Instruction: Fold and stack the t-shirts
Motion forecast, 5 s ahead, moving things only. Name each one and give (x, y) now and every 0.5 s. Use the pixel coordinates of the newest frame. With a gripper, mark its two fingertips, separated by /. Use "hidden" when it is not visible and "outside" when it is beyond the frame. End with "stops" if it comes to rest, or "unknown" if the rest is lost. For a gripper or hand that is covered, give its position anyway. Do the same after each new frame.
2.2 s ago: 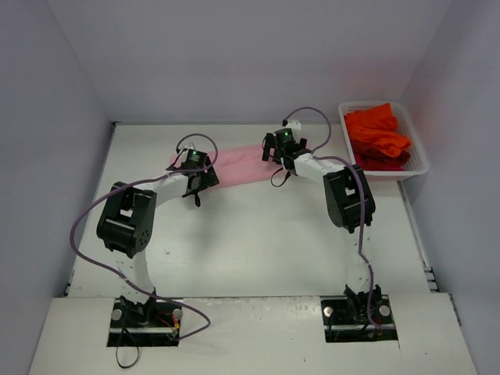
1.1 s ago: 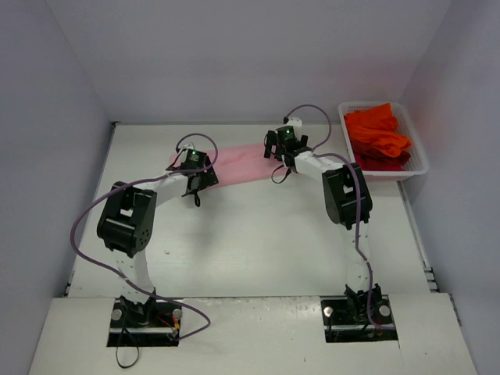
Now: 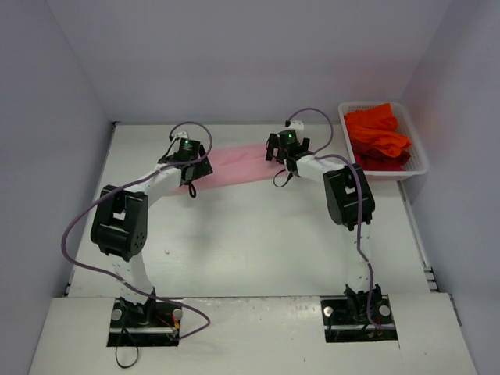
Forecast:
robot's left gripper: (186, 177)/(205, 170) (182, 180)/(201, 173) (182, 174)/(201, 168) (180, 170)/(199, 163) (172, 166)/(191, 159) (165, 164)/(184, 156) (168, 158)/(187, 150) (187, 153)/(206, 146) (188, 168)/(207, 160) (190, 170)/(208, 162) (191, 167)/(210, 159)

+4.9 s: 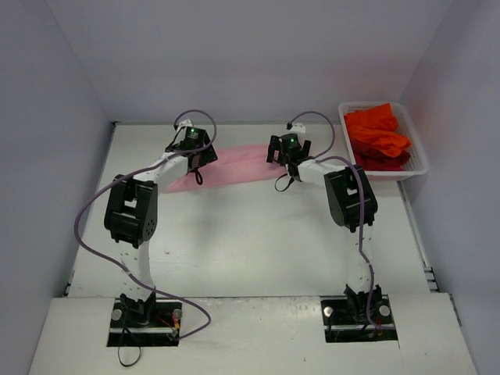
robot's left gripper: (191, 165)/(210, 157) (189, 165)/(208, 158) (186, 165)/(204, 158) (183, 155)/(201, 148) (184, 156)/(202, 149) (184, 156)/(203, 149) (187, 173)/(206, 165) (186, 164)/(205, 156) (184, 168)/(203, 160) stops

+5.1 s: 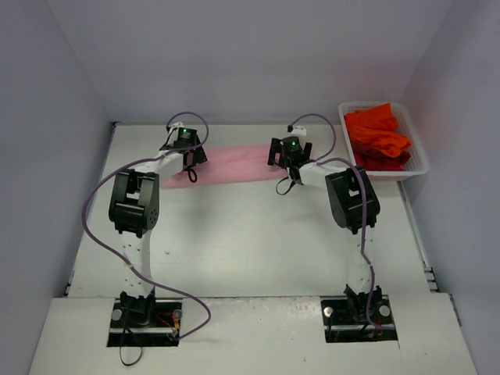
pink t-shirt: (237, 164) (237, 166) (238, 167) (239, 172) (240, 178) (240, 183) (240, 187) (242, 190) (244, 193) stops
robot's left gripper: (180, 167)/(198, 159) (181, 161)/(199, 153) (182, 164)/(200, 156) (182, 162)/(200, 155) (182, 162)/(200, 155) (182, 162)/(200, 155) (184, 158)/(201, 151) (195, 157)/(213, 151) (203, 158)/(221, 152) stops
robot's right gripper: (273, 157)/(295, 160) (274, 162)/(296, 165) (270, 168)/(293, 171) (267, 177)/(290, 180) (267, 188)/(290, 191) (262, 200)/(287, 202) (258, 208)/(283, 209) (256, 213)/(281, 214) (254, 217)/(279, 217) (251, 221)/(277, 221) (261, 224)/(287, 226)

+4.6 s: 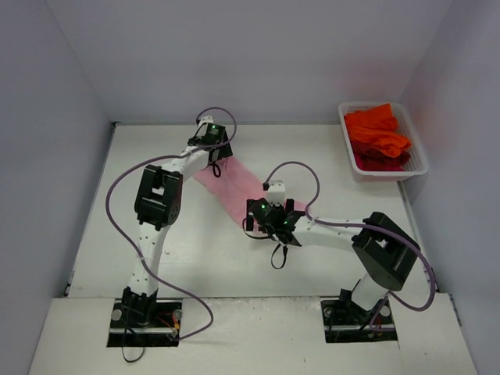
pink t-shirt: (245, 195) (247, 196) (247, 197) (245, 200) (244, 206) (240, 209) (238, 209) (238, 207) (238, 206) (239, 205) (242, 207)
robot's left gripper: (207, 158)/(225, 152) (205, 157)/(223, 152) (202, 157)/(220, 151) (201, 157)/(219, 151) (201, 157)/(219, 151) (209, 154)/(227, 148) (221, 151)/(239, 146) (230, 150)/(248, 146) (230, 151)/(248, 147) (220, 138)/(240, 135) (216, 145)/(236, 142)
robot's right gripper: (252, 220)/(278, 221) (262, 224)/(287, 227) (264, 231)/(289, 235) (253, 241)/(278, 244) (239, 254)/(265, 255) (223, 262)/(250, 262) (216, 267)/(243, 266) (208, 271)/(235, 269) (209, 271)/(235, 270) (211, 272)/(238, 271) (226, 272)/(254, 270)

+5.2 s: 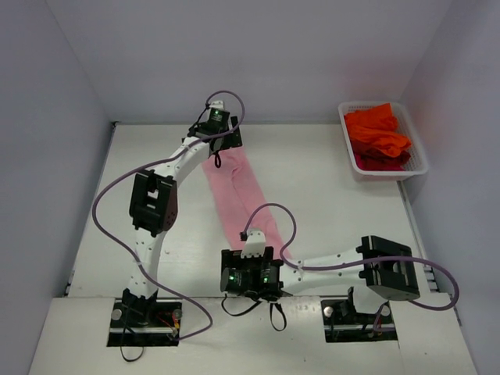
pink t-shirt: (243, 209) (242, 210) (244, 216) (245, 219) (246, 217) (247, 213) (247, 210) stops
robot's left gripper: (218, 146)/(238, 142) (222, 155)/(241, 151) (220, 157)/(239, 153) (219, 163)/(238, 159) (220, 162)/(238, 157) (223, 157)/(242, 152) (228, 154)/(246, 149) (236, 151)/(254, 147) (240, 150)/(258, 146) (234, 145)/(253, 142) (212, 121)/(234, 117)
robot's right gripper: (226, 269)/(254, 267) (237, 249)/(265, 250) (244, 247)/(273, 247) (251, 251)/(278, 252) (250, 265)/(277, 266) (248, 266)/(275, 267) (237, 270)/(265, 269) (234, 271)/(261, 270) (232, 271)/(260, 269) (230, 272)/(257, 271) (234, 266)/(262, 266)

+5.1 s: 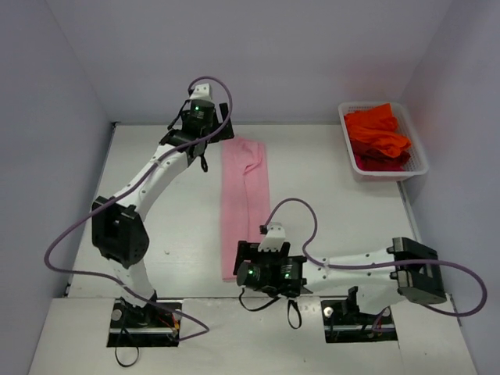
robot's left gripper: (206, 132)/(228, 128) (192, 185)/(215, 179) (202, 222)/(225, 217) (200, 233)/(223, 228) (192, 244)/(215, 237) (205, 260)/(228, 255) (211, 262)/(234, 256) (208, 272)/(231, 266) (214, 274)/(235, 267) (214, 274)/(234, 267) (220, 271)/(238, 265)
robot's right gripper: (238, 259)/(266, 260) (252, 245)/(280, 247) (260, 239)/(287, 243) (259, 244)/(286, 247) (258, 257)/(285, 259) (261, 264)/(287, 268) (261, 268)/(287, 271) (262, 268)/(287, 271) (259, 266)/(283, 268) (254, 264)/(278, 267) (254, 264)/(276, 266)

